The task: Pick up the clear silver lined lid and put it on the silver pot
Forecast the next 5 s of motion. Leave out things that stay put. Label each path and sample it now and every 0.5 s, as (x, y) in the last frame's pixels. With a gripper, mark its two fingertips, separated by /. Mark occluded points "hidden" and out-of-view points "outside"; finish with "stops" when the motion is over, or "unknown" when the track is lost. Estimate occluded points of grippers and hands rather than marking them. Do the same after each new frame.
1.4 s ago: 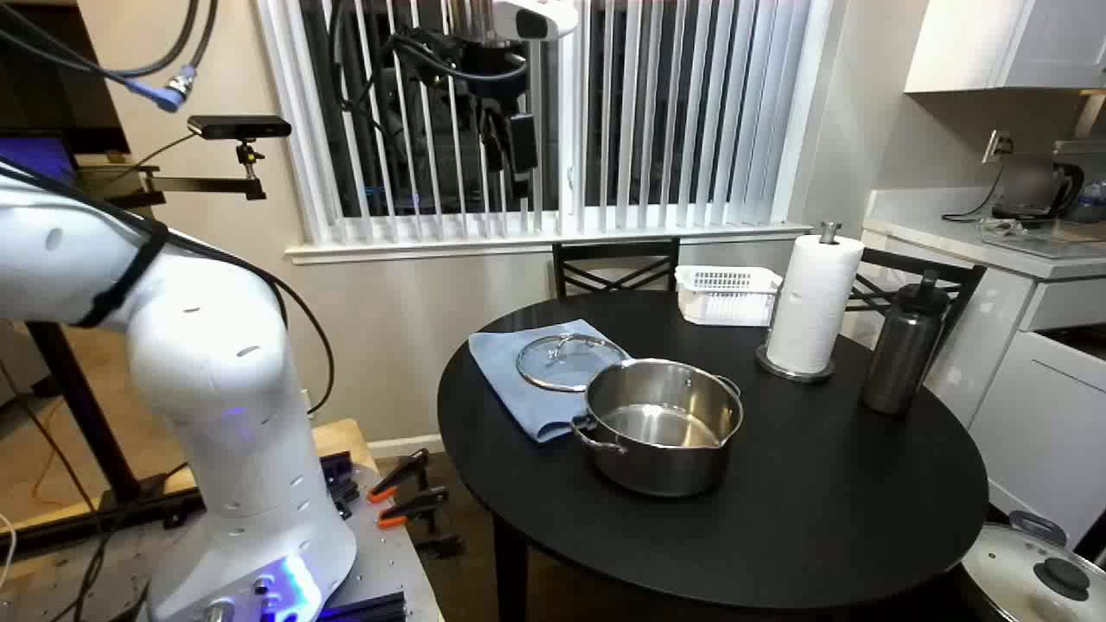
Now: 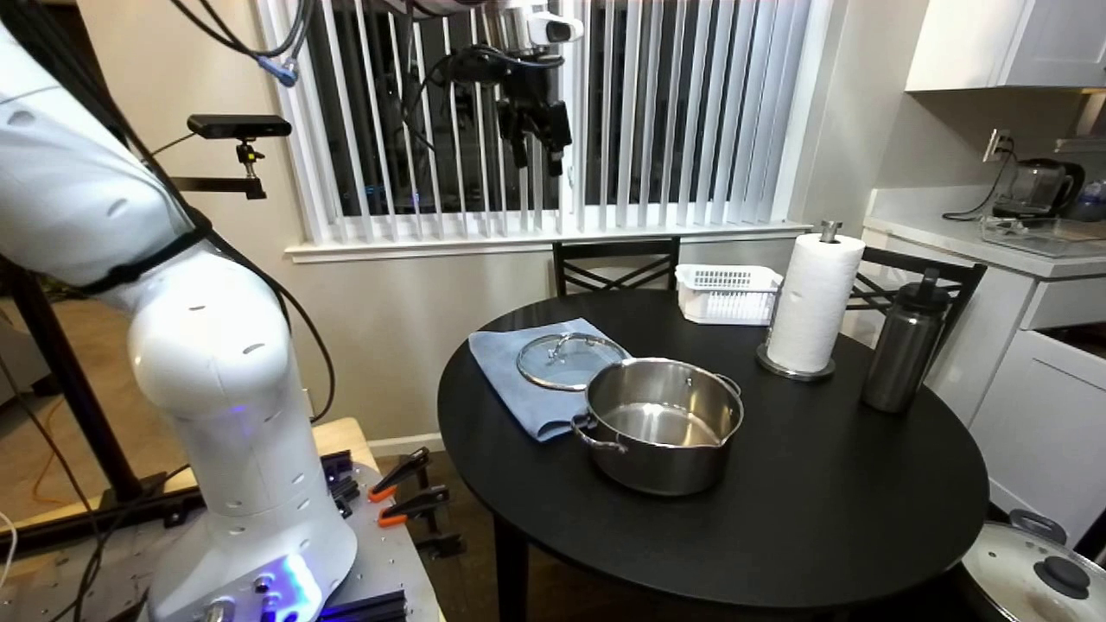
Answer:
glass lid with silver rim: (572, 361) (572, 361) (572, 361) (572, 361) (572, 361) (572, 361) (572, 361) (572, 361) (572, 361) (572, 359) (578, 334)
gripper: (556, 176)/(525, 168) (568, 228)/(537, 215) (570, 226)/(538, 213) (575, 259)/(549, 244) (586, 317)/(567, 301) (591, 338)/(571, 325) (584, 339)/(564, 327) (586, 345)/(567, 332) (583, 347)/(571, 338) (579, 344)/(576, 342) (581, 332)/(578, 329)

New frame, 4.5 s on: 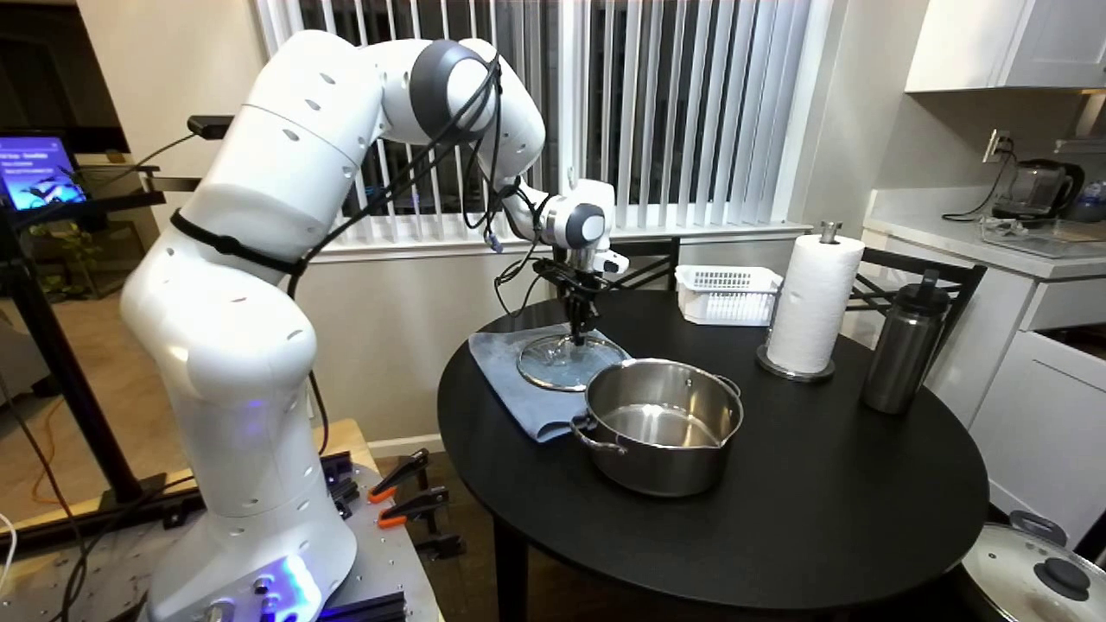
glass lid with silver rim: (572, 361) (578, 336) (584, 311) (620, 309) (651, 341) (635, 370) (644, 381) (655, 386) (654, 392) (660, 397) (670, 397)
gripper: (579, 345)/(576, 342) (581, 334)/(578, 331) (588, 293)/(585, 290) (620, 286)/(617, 282) (656, 322)/(654, 317) (641, 348)/(639, 344) (650, 363)/(649, 358) (663, 361)/(662, 356) (660, 375)/(658, 371) (665, 376)/(663, 371) (679, 375)/(677, 370)

